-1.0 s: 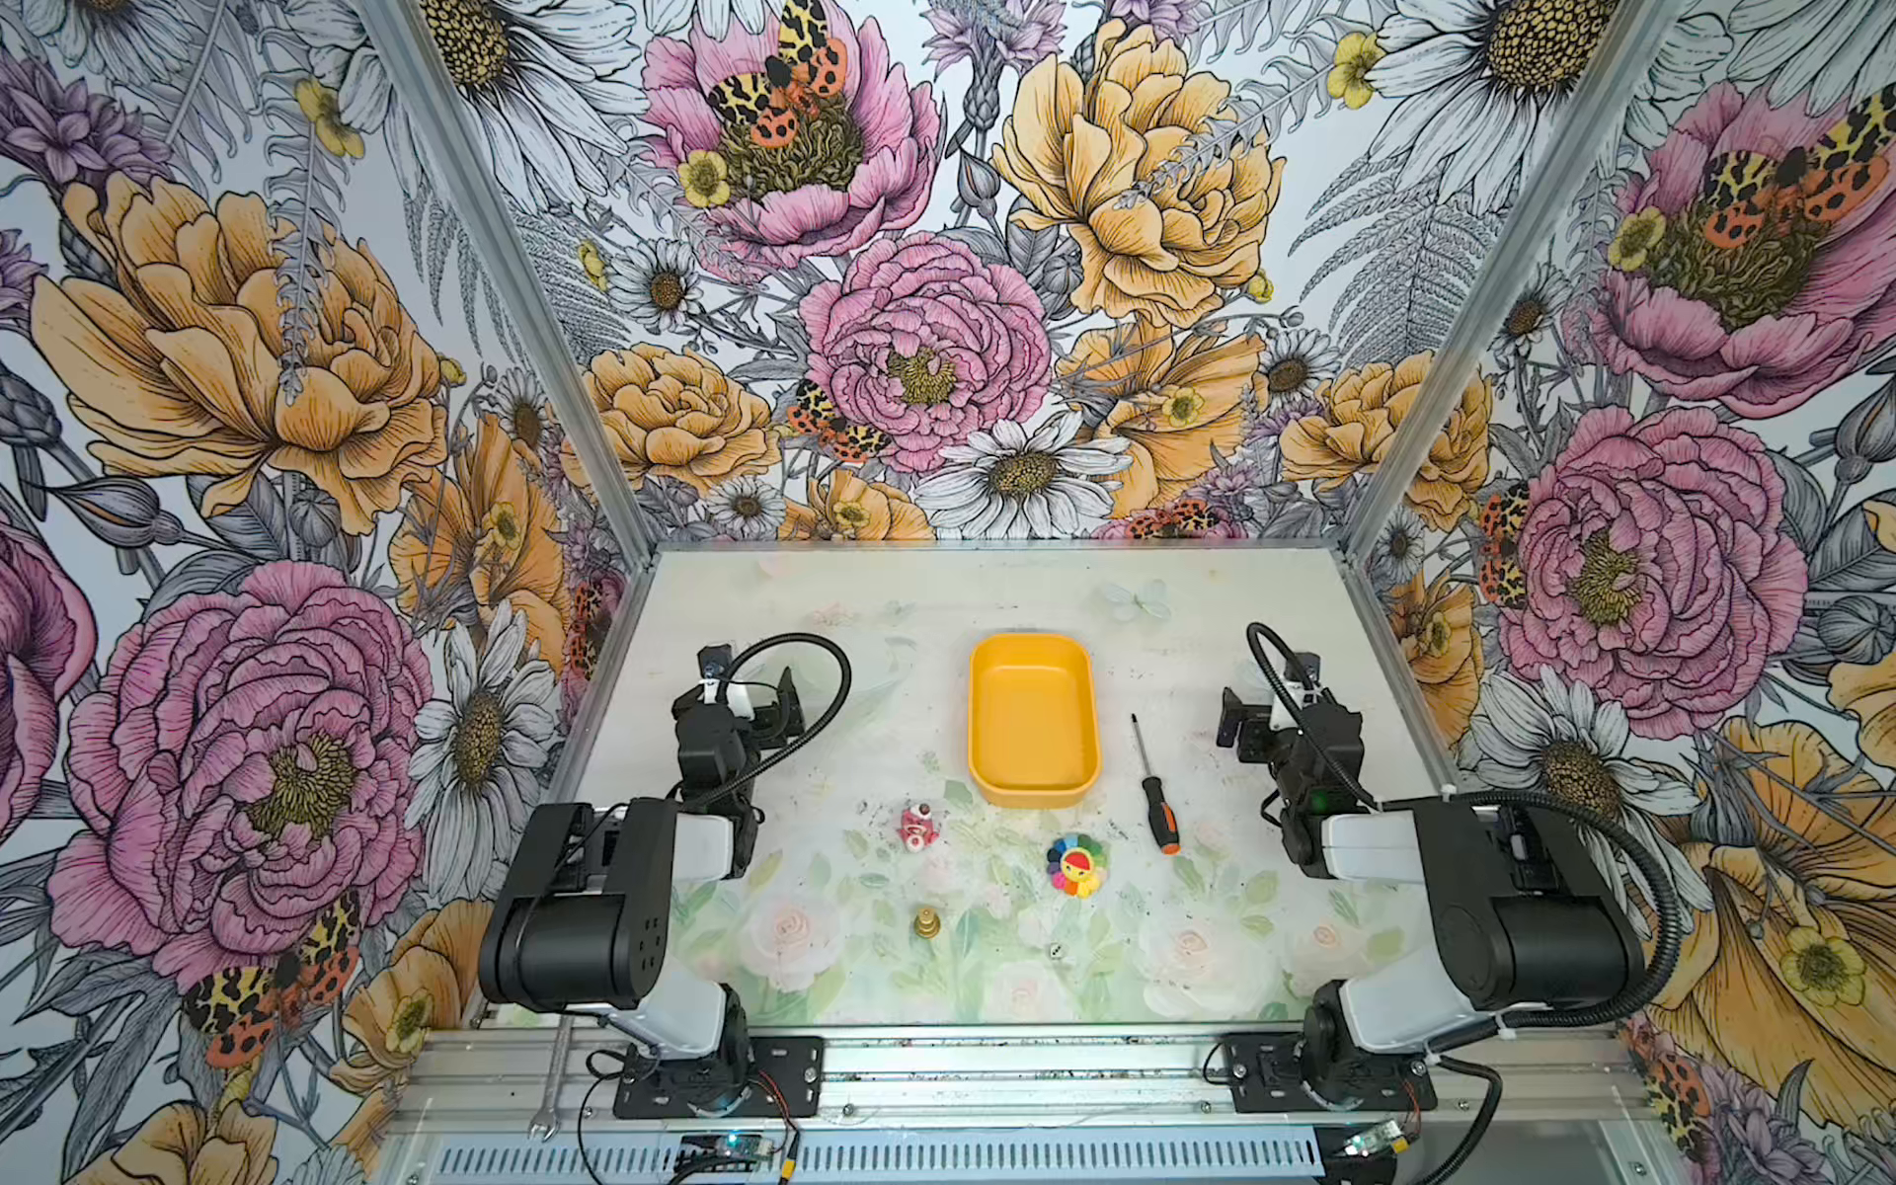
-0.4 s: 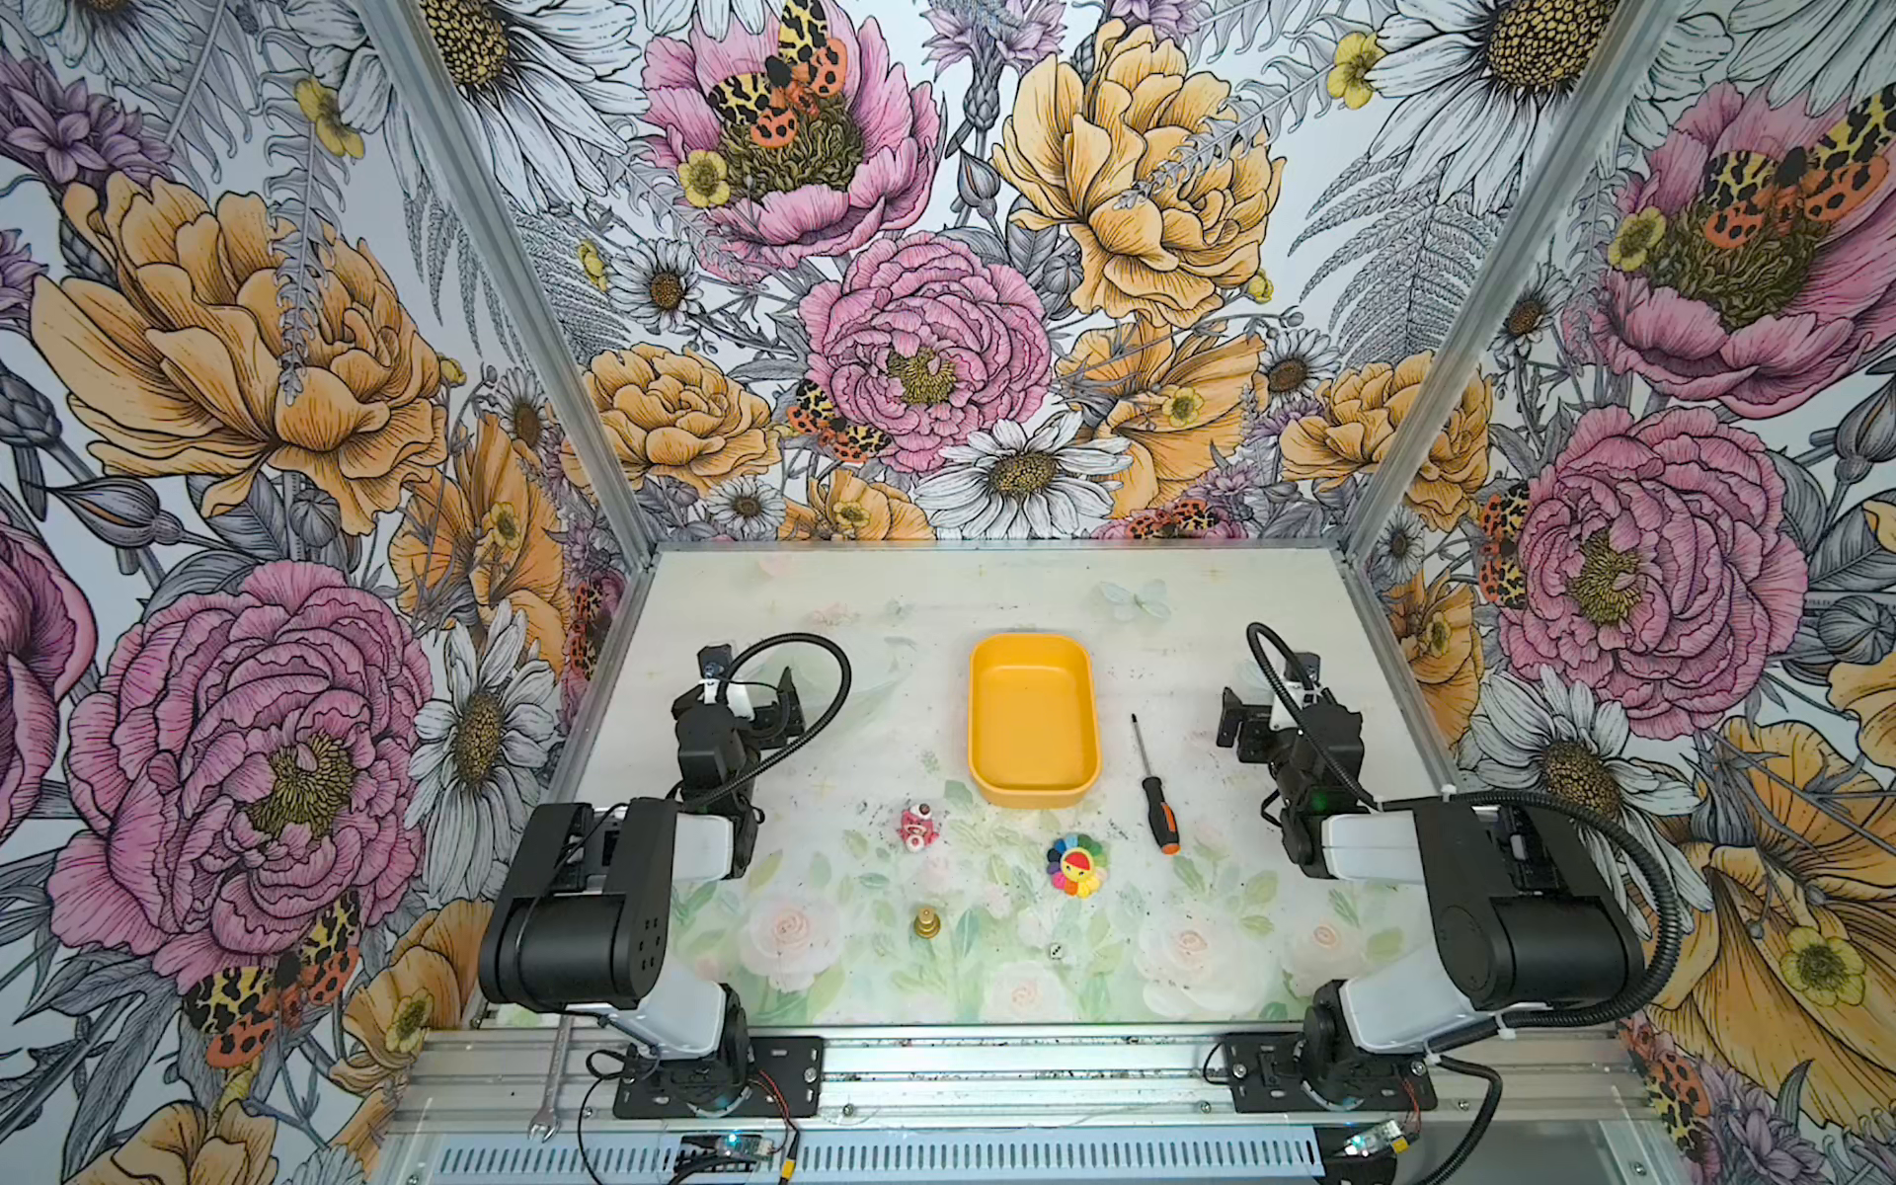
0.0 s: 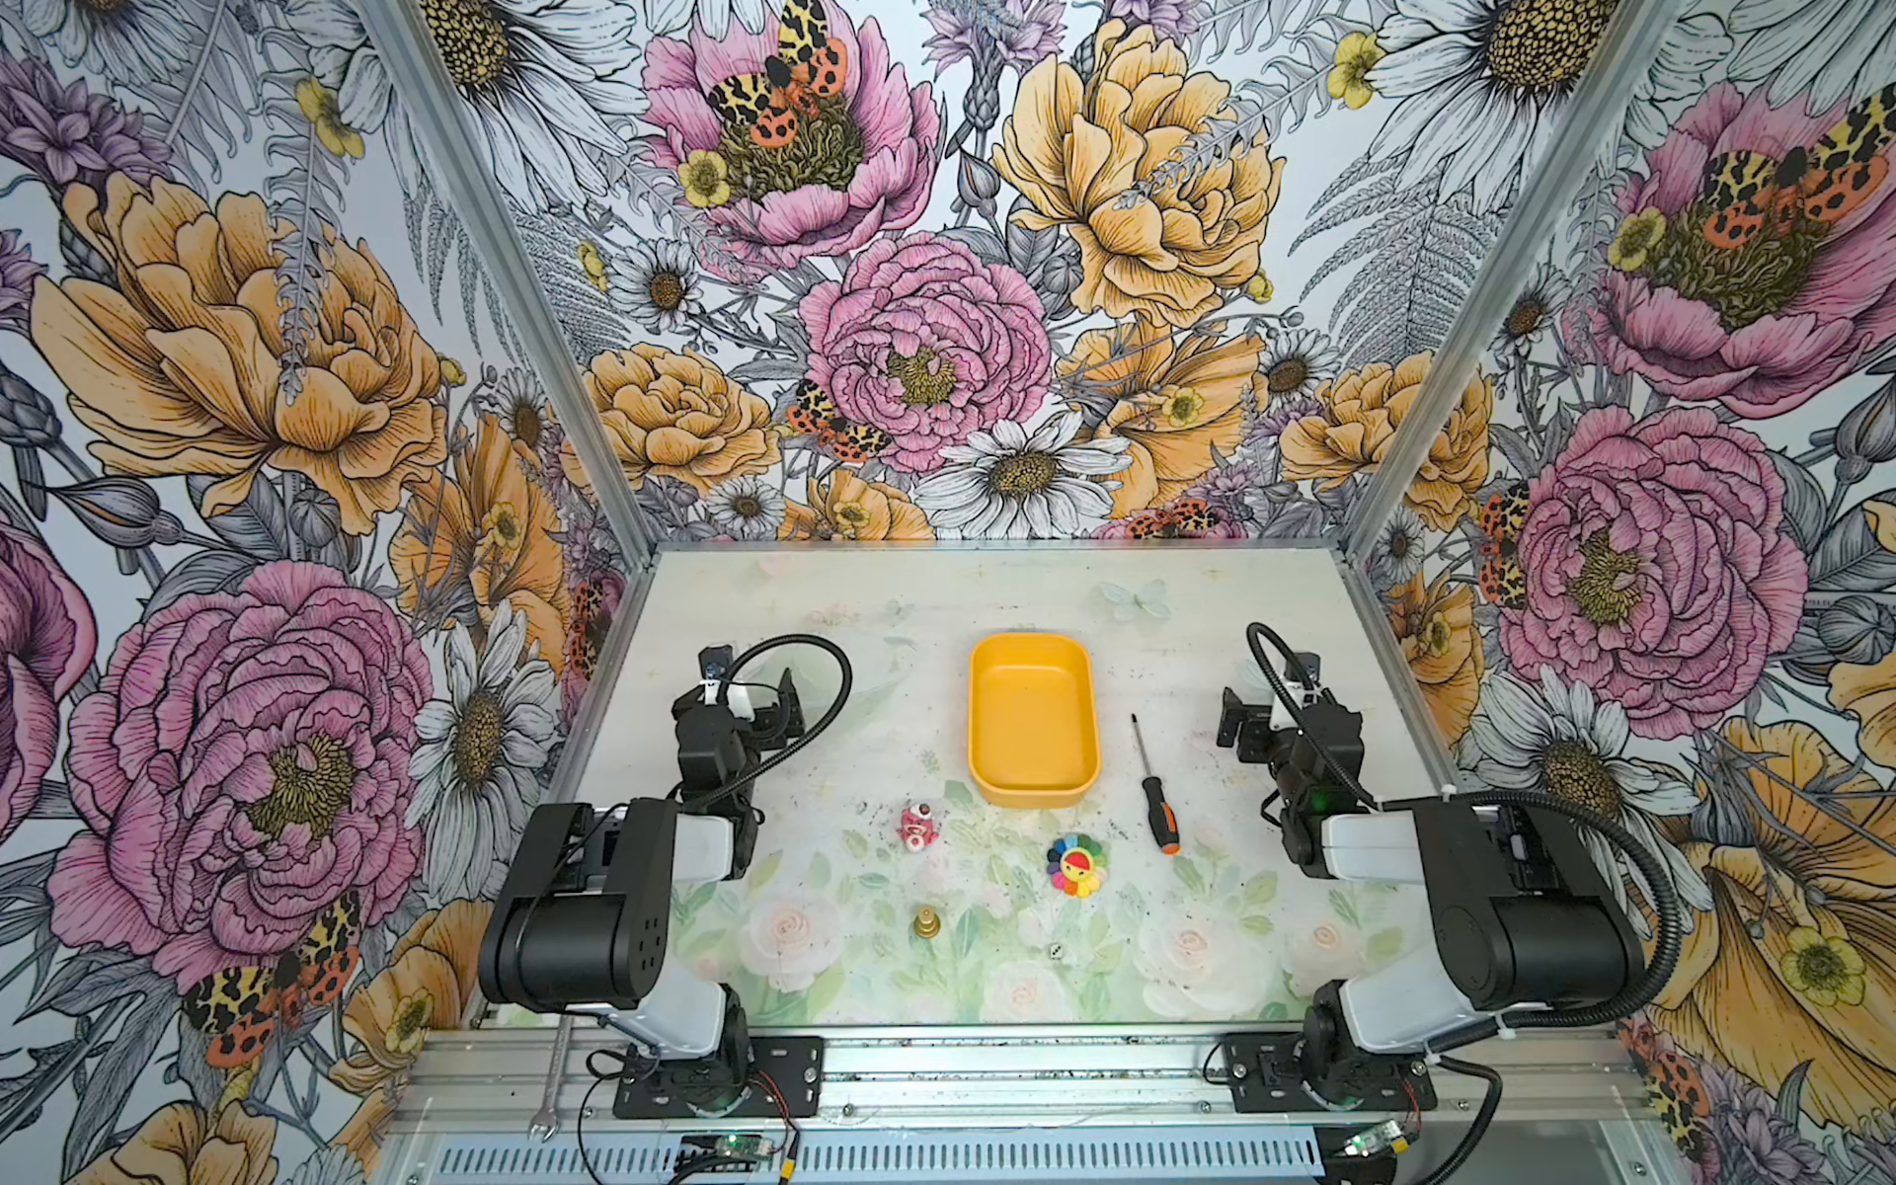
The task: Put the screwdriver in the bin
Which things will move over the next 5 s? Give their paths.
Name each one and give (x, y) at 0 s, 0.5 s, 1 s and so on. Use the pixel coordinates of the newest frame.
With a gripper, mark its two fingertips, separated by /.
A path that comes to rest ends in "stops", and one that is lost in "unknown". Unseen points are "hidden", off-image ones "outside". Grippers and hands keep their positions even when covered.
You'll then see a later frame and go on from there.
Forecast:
screwdriver with black and orange handle: (1155, 794) (1155, 794) (1155, 794) (1155, 794) (1155, 794) (1155, 794) (1153, 794) (1174, 751) (1141, 660) (1051, 672) (1040, 709)
left gripper: (729, 670)/(788, 670) (732, 643)/(794, 646) (806, 658)/(850, 664) (815, 678)/(854, 685) (828, 690)/(869, 699) (835, 690)/(876, 699) (846, 688)/(887, 696) stops
right gripper: (1227, 690)/(1283, 684) (1232, 631)/(1286, 634) (1161, 744)/(1203, 735) (1141, 795)/(1180, 783) (1132, 812)/(1173, 800) (1136, 812)/(1170, 804) (1143, 812)/(1167, 808) (1163, 776)/(1186, 773) (1127, 684)/(1153, 684) (1039, 693)/(1066, 693) (1028, 730)/(1055, 727)

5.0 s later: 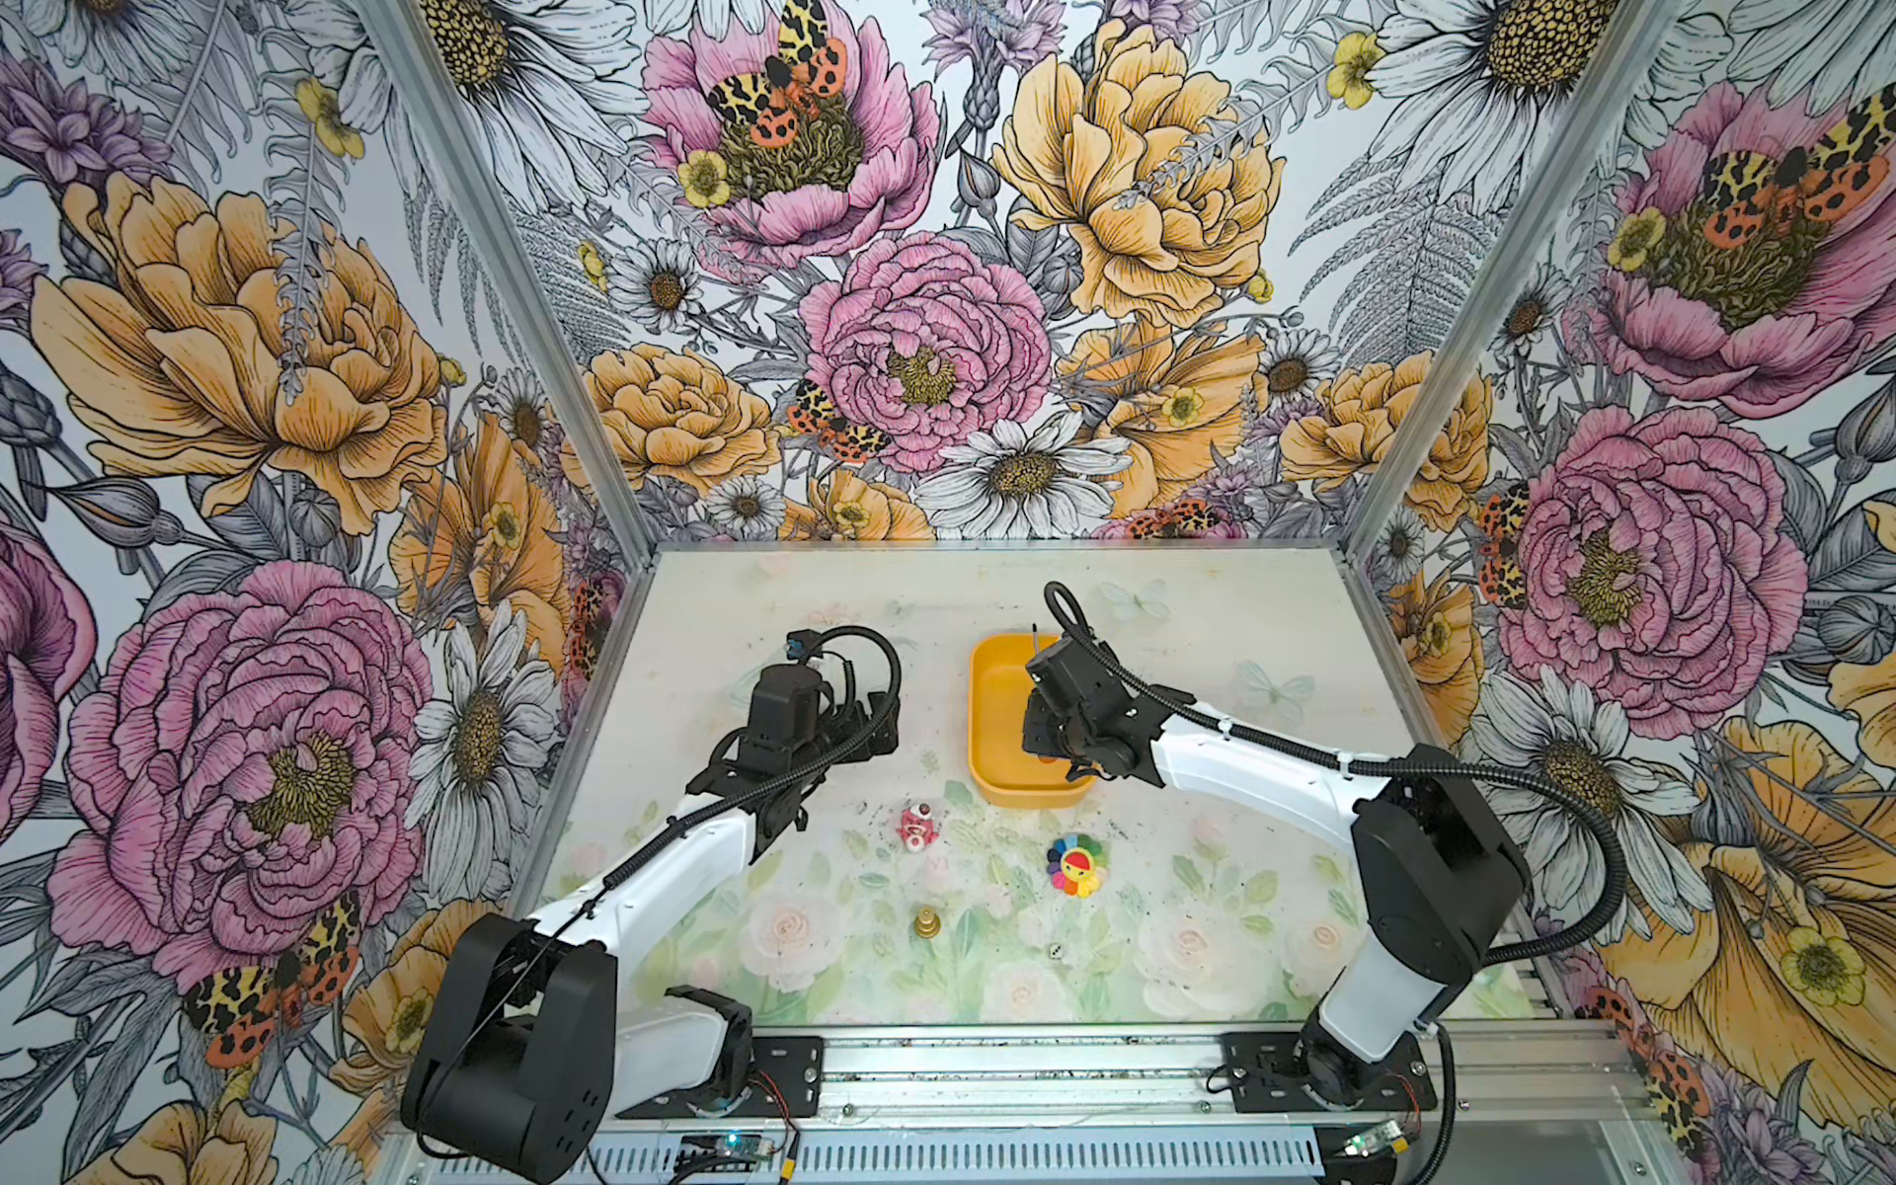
left gripper: (850, 684)/(889, 696) (853, 687)/(892, 699) (854, 688)/(892, 700) (856, 691)/(892, 703) (856, 693)/(892, 705) (856, 693)/(892, 705) (854, 696)/(889, 708) (845, 693)/(883, 705) (806, 685)/(850, 691) (728, 687)/(792, 687) (701, 682)/(774, 679)
right gripper: (1028, 729)/(1055, 726) (1022, 747)/(1052, 744) (1014, 751)/(1044, 748) (1010, 753)/(1040, 750) (1010, 755)/(1040, 752) (1001, 752)/(1046, 750) (1009, 728)/(1053, 725) (1090, 695)/(1131, 690) (1201, 718)/(1243, 715) (1225, 687)/(1275, 684) (1240, 684)/(1293, 681)

